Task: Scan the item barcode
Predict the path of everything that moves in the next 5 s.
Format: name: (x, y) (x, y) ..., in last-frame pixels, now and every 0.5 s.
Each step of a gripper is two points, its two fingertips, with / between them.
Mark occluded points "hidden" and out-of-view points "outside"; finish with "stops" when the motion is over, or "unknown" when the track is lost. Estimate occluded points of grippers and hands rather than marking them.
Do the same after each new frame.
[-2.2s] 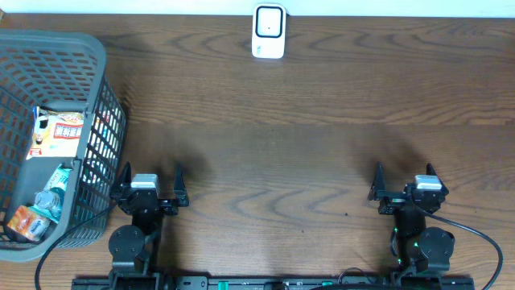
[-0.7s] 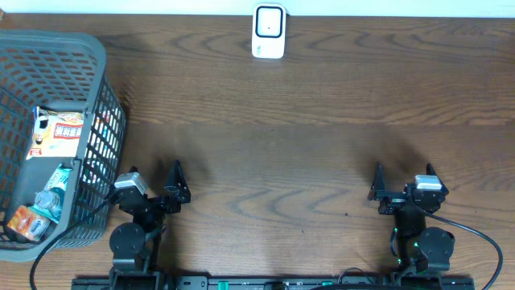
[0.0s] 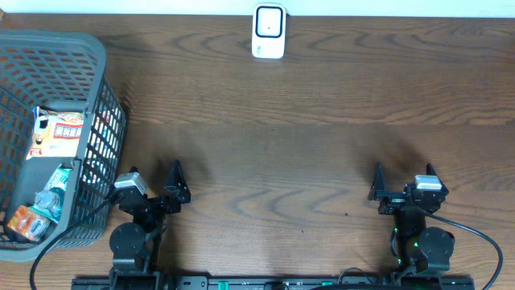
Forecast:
robot's left gripper: (140, 170)/(175, 162) (140, 170)/(175, 162) (140, 170)/(175, 162) (140, 170)/(175, 162) (140, 170)/(175, 162) (140, 170)/(175, 162) (140, 170)/(175, 162) (141, 169)/(176, 162) (138, 153)/(177, 149) (89, 120)/(145, 111) (17, 157)/(64, 121)

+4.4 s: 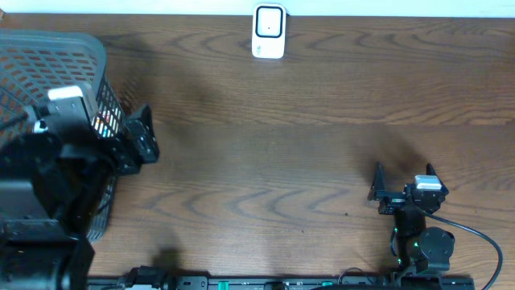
blue mouthwash bottle: hidden hidden hidden (49, 201) hidden hidden (45, 175) (62, 133) (118, 98) (192, 118) (214, 132)
robot's left gripper: (94, 120)/(148, 109) (43, 139)/(94, 112) (0, 207)/(25, 159) (47, 222)/(72, 182) (57, 220)/(75, 191) (63, 210)/(69, 199) (47, 198)/(52, 186) (18, 137)/(21, 124) (116, 110)/(123, 101) (189, 119)/(199, 113) (206, 130)/(215, 125)

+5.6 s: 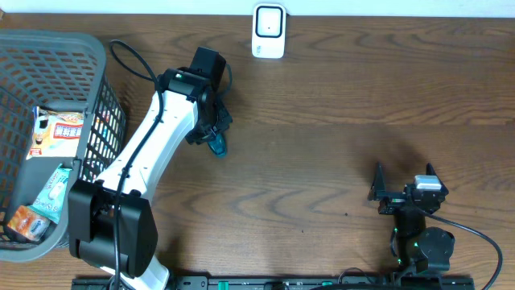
small dark green box with white ring: (92, 171) hidden hidden (92, 171) (92, 171) (92, 171) hidden hidden hidden (47, 131) (143, 107)
robot's left gripper: (205, 136)/(215, 130) (193, 142)/(227, 122) (175, 97)/(216, 80) (17, 142)/(50, 92) (51, 192)/(55, 150) (82, 198)/(75, 162) (87, 192)/(77, 158) (92, 191)/(86, 167) (78, 185)/(76, 165) (33, 154)/(25, 129) (128, 95)/(131, 76)

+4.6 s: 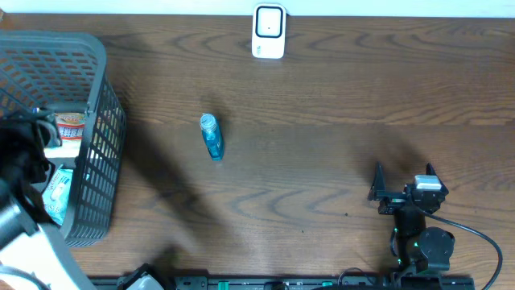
small dark green box with white ring: (47, 131) (167, 101) (247, 143) (268, 159) (256, 156) stops
robot's left gripper: (32, 139)/(24, 115) (164, 90)/(170, 74) (285, 132)/(303, 129) (253, 149)/(272, 150) (244, 146)/(263, 148) (235, 147)/(269, 150) (245, 123)/(284, 131) (102, 85)/(160, 69) (9, 155)/(25, 107) (68, 155)/(75, 118) (81, 132)/(82, 130)

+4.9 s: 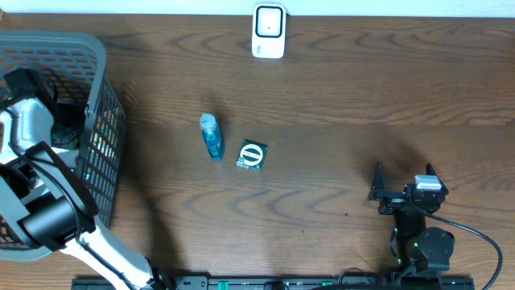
small dark green box with white ring: (253, 155) (253, 155) (253, 155) (253, 155) (253, 155) (253, 155) (253, 155) (249, 155) (245, 155) (243, 154) (241, 154)
yellow snack bag: (68, 135) (53, 125) (55, 91) (214, 84) (290, 127) (301, 139) (305, 139) (293, 133) (283, 130) (284, 133) (284, 135)
robot's left gripper: (82, 141)/(84, 127) (58, 135)/(58, 134) (27, 85)/(28, 83) (227, 78)/(228, 78) (298, 132)/(299, 132) (300, 146)/(301, 147) (309, 141)/(309, 142) (293, 134)/(294, 135) (276, 129)/(278, 129) (279, 136)/(300, 147) (269, 82)/(309, 100)

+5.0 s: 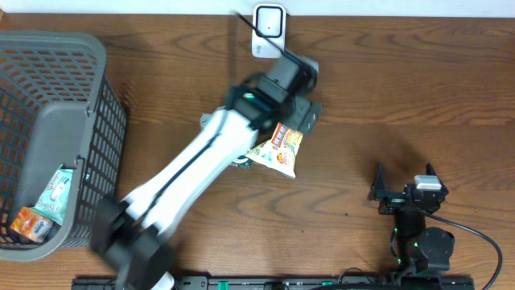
mint green wipes pack: (57, 196) (57, 196) (57, 196) (57, 196) (57, 196) (57, 196) (59, 194) (56, 125) (124, 81) (282, 106) (315, 148)
robot's left gripper: (272, 91)/(310, 109) (78, 75)/(128, 54) (6, 198)/outside (43, 203)/(29, 169) (63, 202)/(43, 175) (77, 209)/(57, 186) (68, 201)/(64, 193) (5, 147)/(0, 134) (137, 71)/(144, 62) (295, 117)/(307, 119) (311, 150)/(321, 153)

